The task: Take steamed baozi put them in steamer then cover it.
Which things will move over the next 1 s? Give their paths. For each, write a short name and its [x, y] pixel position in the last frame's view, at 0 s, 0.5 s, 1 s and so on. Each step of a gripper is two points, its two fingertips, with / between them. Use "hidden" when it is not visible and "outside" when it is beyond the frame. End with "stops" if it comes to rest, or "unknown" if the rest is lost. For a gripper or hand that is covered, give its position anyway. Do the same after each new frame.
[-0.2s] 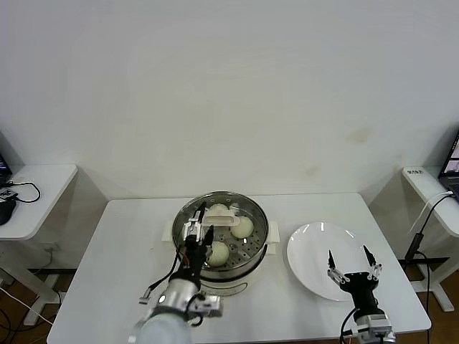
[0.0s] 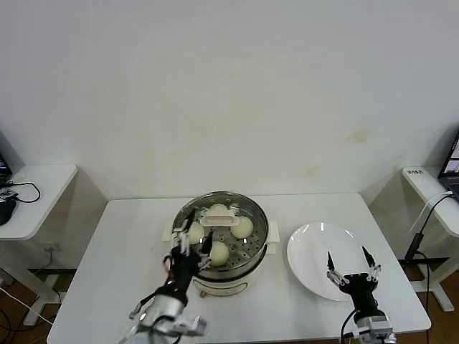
robot's left gripper: [197, 212]/[214, 234] [122, 248]/[161, 254] [100, 291]/[138, 287]
robot's right gripper: [364, 247]/[331, 251] [342, 258]/[311, 264] [327, 276]/[297, 285]

